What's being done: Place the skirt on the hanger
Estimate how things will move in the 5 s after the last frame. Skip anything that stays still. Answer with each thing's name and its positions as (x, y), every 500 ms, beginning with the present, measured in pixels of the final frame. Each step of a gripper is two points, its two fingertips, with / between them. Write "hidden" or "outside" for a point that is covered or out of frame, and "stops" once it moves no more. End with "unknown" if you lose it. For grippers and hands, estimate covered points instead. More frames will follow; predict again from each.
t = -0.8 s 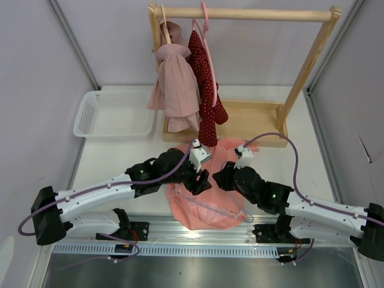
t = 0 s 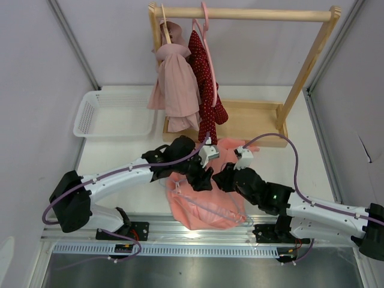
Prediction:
salmon pink skirt: (209, 187) (209, 189) (210, 189) (214, 187) (220, 185) (219, 182) (222, 175) (231, 160) (237, 144) (238, 133) (239, 126)
light blue wire hanger: (211, 197) (212, 198) (213, 195) (219, 186) (227, 172) (233, 156) (237, 135) (243, 106) (244, 84) (242, 72) (243, 65)
robot's left gripper: (206, 177)/(212, 188) (210, 183)/(210, 183) (211, 182)/(211, 182) (217, 174)/(217, 174) (229, 164)/(229, 164) (238, 143)/(238, 143) (239, 126)/(239, 126) (250, 96)/(250, 96) (247, 72)/(247, 72) (246, 56)/(246, 56) (246, 44)/(246, 44)
robot's right gripper: (214, 176)/(216, 176) (216, 173)/(219, 173) (216, 171)/(218, 170) (222, 161)/(224, 161) (232, 149)/(236, 149) (237, 131)/(252, 133) (250, 117)/(268, 120) (281, 96)/(301, 103) (299, 90)/(318, 97) (298, 90)/(318, 98) (291, 93)/(311, 100)

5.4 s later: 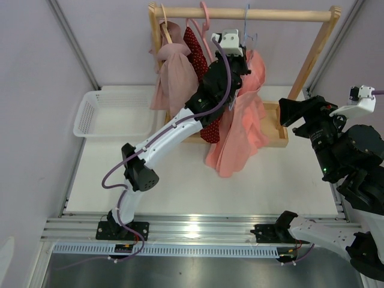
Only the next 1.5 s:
robot's left gripper: (245, 48)/(245, 48) (247, 56)/(252, 56) (217, 66)/(240, 73) (149, 114)/(169, 121)
robot's right gripper: (282, 98)/(302, 104) (282, 102)/(302, 108) (269, 103)/(291, 108) (256, 121)/(281, 125)

